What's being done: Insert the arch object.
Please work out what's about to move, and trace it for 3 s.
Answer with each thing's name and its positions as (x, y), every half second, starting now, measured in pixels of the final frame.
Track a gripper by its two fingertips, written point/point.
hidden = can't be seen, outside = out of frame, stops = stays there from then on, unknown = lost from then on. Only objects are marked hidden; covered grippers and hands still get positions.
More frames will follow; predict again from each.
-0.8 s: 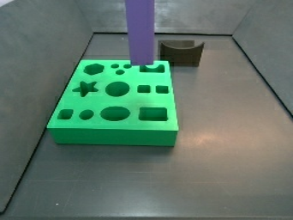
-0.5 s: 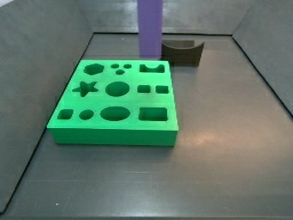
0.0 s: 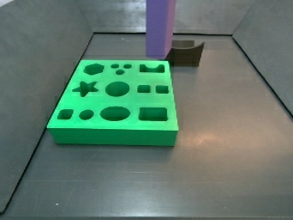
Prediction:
purple arch peg: (160, 19) (158, 28) (157, 29) (156, 30) (155, 31) (157, 35) (160, 43)
robot gripper: outside outside outside outside (157, 21)/(158, 15) (159, 24)/(159, 18) (161, 32)/(162, 26)

